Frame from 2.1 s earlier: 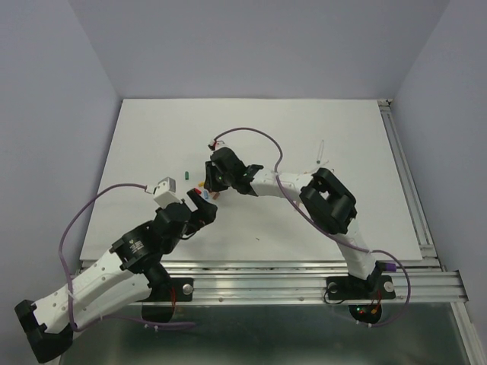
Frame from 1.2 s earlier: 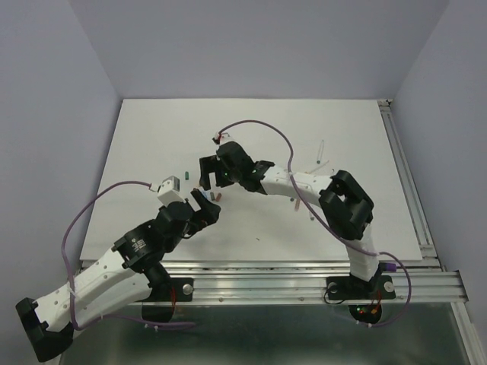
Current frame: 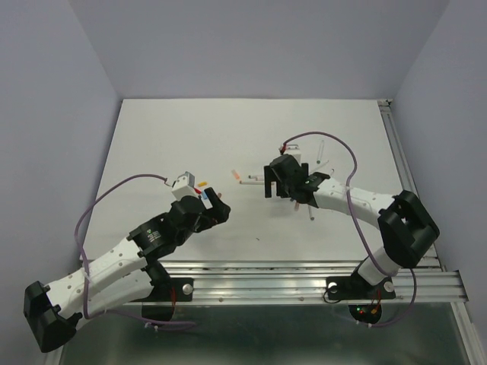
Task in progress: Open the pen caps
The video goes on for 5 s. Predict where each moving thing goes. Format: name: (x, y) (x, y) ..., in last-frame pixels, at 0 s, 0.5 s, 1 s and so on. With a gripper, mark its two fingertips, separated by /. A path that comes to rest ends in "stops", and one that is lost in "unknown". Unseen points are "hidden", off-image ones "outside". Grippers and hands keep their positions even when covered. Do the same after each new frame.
white pen with tan tip: (253, 182) (253, 182) (253, 182) (253, 182) (253, 182) (255, 183) (255, 183) (256, 187) (252, 198) (247, 199) (242, 199)
white pen with green tip: (263, 176) (263, 176) (263, 176) (263, 176) hidden (263, 176) (263, 176) (265, 171) (267, 167) stops
robot's left gripper: (206, 215)/(228, 208) (206, 214)/(229, 208) (206, 214)/(229, 208) (205, 214)/(228, 208) (204, 213)/(227, 207) (204, 213)/(227, 207) (203, 214)/(226, 208) (202, 214)/(225, 207) (202, 211)/(225, 203) (220, 203)/(241, 196) (241, 193)/(248, 190)
robot's right gripper: (269, 188)/(294, 186) (270, 190)/(295, 188) (258, 185)/(281, 180) (254, 187)/(275, 180) (251, 189)/(270, 180) (255, 192)/(267, 186) (259, 191)/(265, 188) (261, 192)/(263, 191) (261, 207)/(262, 206) (250, 208)/(251, 206) (246, 208)/(247, 207)

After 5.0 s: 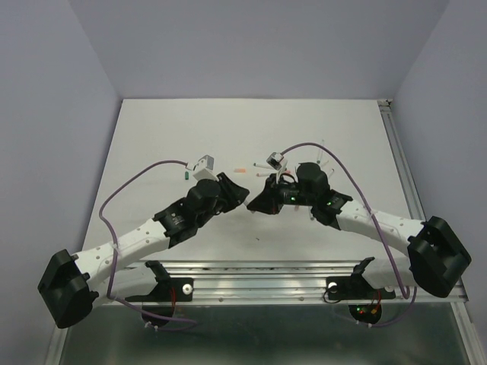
white pen with tan tip: (242, 199) (240, 197) (235, 191) (234, 191) (234, 190) (233, 189) (232, 181) (211, 166) (206, 175) (215, 171) (260, 183)
tan pen cap: (251, 210) (249, 208) (246, 204) (246, 204) (245, 203) (245, 203) (251, 207) (263, 218) (280, 201) hidden hidden
robot's left gripper: (242, 192)/(247, 190) (243, 193)/(246, 191) (241, 189)/(243, 188) (240, 189)/(243, 187) (240, 189)/(242, 187) (238, 187)/(240, 185) (239, 182)/(241, 180) (196, 156)/(199, 154) (207, 175)/(210, 173) (214, 169)/(217, 168) (262, 179)/(265, 178)
robot's right gripper: (246, 208)/(247, 207) (245, 209)/(246, 208) (240, 217)/(243, 212) (238, 213)/(241, 208) (238, 210)/(240, 208) (239, 213)/(241, 210) (242, 212)/(243, 211) (260, 238)/(261, 236) (281, 203)/(283, 203) (299, 195)/(302, 195) (301, 184)/(304, 184)

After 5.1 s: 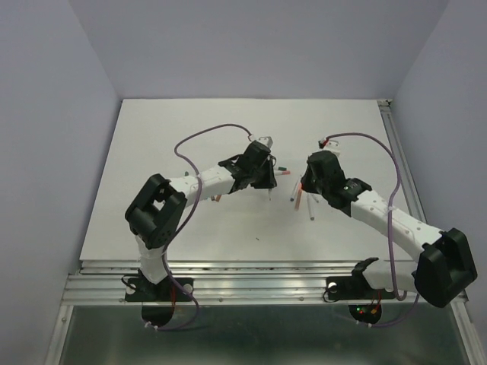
white pen with tan tip: (269, 186) (292, 197) (296, 201) stops
robot's left gripper: (273, 184)/(276, 184) (289, 195)/(297, 196) (286, 192)/(303, 193) (216, 166)/(240, 159) (183, 185)/(205, 173) (184, 187)/(207, 175) stops
robot's right gripper: (303, 179)/(306, 180) (308, 175)/(311, 176) (310, 176)/(313, 176) (296, 186)/(299, 187) (234, 190)/(236, 189) (228, 186)/(235, 184) (222, 184)/(242, 177) (258, 172)/(277, 160) (255, 185)/(268, 168) (256, 187)/(268, 170) (261, 182)/(265, 177)

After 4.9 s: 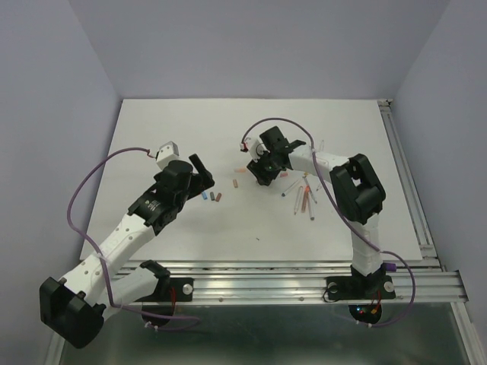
white pen with pink tip: hidden (269, 183) (266, 187) (272, 181) (269, 182) (266, 182) (277, 167) (287, 152) (293, 144) hidden hidden
pink pen cap: (284, 174) (281, 191) (271, 199) (269, 197) hidden hidden hidden hidden hidden hidden hidden
robot's left gripper: (187, 185)/(210, 174) (190, 184)/(213, 173) (207, 189)/(228, 183) (245, 202)/(261, 205) (254, 194)/(269, 197) (259, 196)/(267, 199) (260, 197)/(263, 197) (262, 223)/(264, 224) (257, 229)/(260, 229) (221, 192)/(224, 191) (215, 191)/(218, 190)
robot's right gripper: (260, 183)/(266, 175) (260, 182)/(261, 181) (256, 173)/(258, 172) (273, 170)/(274, 172) (270, 177)/(272, 178) (266, 173)/(268, 175) (267, 171)/(268, 173) (281, 144)/(283, 146) (304, 139)/(306, 141) (308, 164)/(310, 165) (303, 185)/(306, 185)

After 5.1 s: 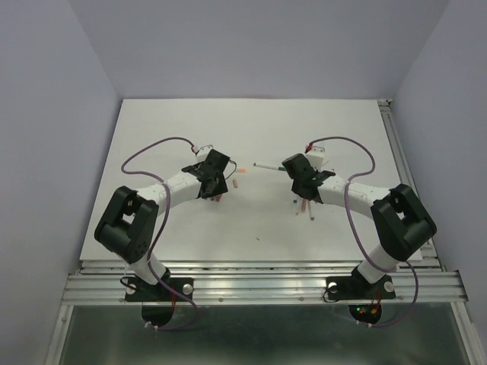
brown pen cap: (218, 197) (239, 207) (258, 216) (269, 221) stops
white pen with green tip: (267, 167) (267, 167) (267, 167) (267, 167) (267, 169) (266, 171) (272, 168) (274, 176) (270, 187) (270, 187) (267, 184)
dark green pen cap: (282, 169) hidden hidden hidden hidden (278, 180) (276, 182) (275, 184) hidden hidden (259, 199)
robot's left gripper: (211, 192)/(222, 189) (209, 189)/(227, 184) (209, 178)/(232, 172) (207, 190)/(229, 184) (207, 189)/(230, 184) (207, 188)/(230, 183) (216, 192)/(237, 189) (249, 205)/(269, 208) (255, 203)/(270, 205) (260, 204)/(268, 206) (264, 205)/(264, 205)
robot's right gripper: (302, 185)/(305, 186) (294, 186)/(314, 190) (269, 174)/(291, 165) (255, 169)/(270, 152) (260, 169)/(271, 157) (262, 168)/(263, 166) (265, 160)/(267, 159) (268, 178)/(270, 180) stops

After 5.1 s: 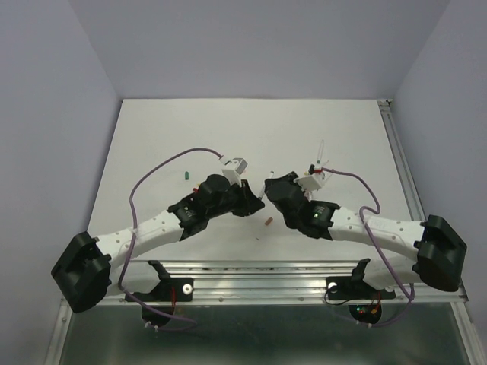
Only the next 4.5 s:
white pen with green tip: (266, 184) (280, 184) (293, 183) hidden hidden (308, 200) stops
dark green pen cap: (259, 199) hidden hidden hidden hidden hidden hidden (224, 193) stops
robot's left gripper: (262, 204)/(263, 205) (253, 244)/(254, 244) (240, 210)/(242, 209) (228, 207)/(231, 207) (229, 201)/(231, 201) (229, 194)/(232, 194) (223, 191)/(229, 189) (218, 182)/(234, 178) (175, 175)/(197, 160) (152, 189)/(170, 168)
robot's right gripper: (269, 178)/(271, 180) (306, 156)/(308, 158) (293, 172)/(296, 173) (289, 188)/(292, 189) (287, 190)/(298, 192) (281, 172)/(303, 179) (293, 173)/(314, 184) (302, 171)/(324, 183) (331, 180)/(354, 197) (345, 181)/(366, 200)

